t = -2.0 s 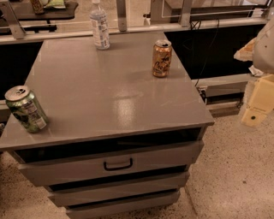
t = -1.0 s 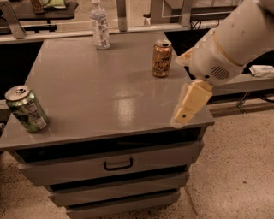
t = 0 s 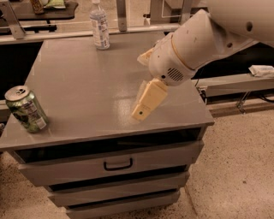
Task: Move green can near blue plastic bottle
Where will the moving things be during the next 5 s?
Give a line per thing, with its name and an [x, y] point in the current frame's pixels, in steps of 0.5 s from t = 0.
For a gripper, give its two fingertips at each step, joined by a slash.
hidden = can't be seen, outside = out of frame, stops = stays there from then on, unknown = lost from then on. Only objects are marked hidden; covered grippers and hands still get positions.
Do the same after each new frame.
green soda can: [27, 109] [27, 109] [27, 109] [27, 109] [27, 109] [27, 109] [27, 109] [36, 104] [60, 90] [61, 86] [71, 71]
robot gripper: [132, 121]/[138, 59] [104, 118]/[115, 58] [71, 120]/[85, 61] [47, 125]/[62, 67] [32, 129]/[48, 73] [18, 132]/[34, 80] [9, 125]/[26, 91] [19, 115]/[35, 87] [44, 96]/[61, 75] [46, 92]/[63, 72] [57, 77]/[73, 58]

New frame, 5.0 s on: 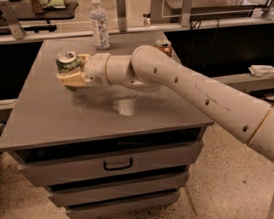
green soda can: [71, 71] [83, 58] [88, 50] [90, 45] [95, 42] [96, 41] [97, 39] [97, 41] [97, 43] stops
robot gripper: [57, 77]/[73, 58] [70, 63]/[86, 46] [76, 54]/[91, 39] [78, 48]/[94, 33] [83, 45]/[98, 32] [84, 43]/[100, 31] [86, 40]/[101, 29] [85, 42]/[102, 31] [84, 44]/[103, 32] [81, 51]/[113, 30] [80, 57]/[117, 30]

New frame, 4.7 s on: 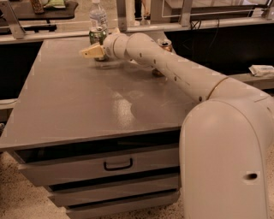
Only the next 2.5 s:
robot gripper: [80, 53]/[117, 29] [80, 59]/[117, 30] [80, 66]/[117, 31] [86, 68]/[121, 28] [106, 62]/[135, 16] [125, 56]/[149, 4]

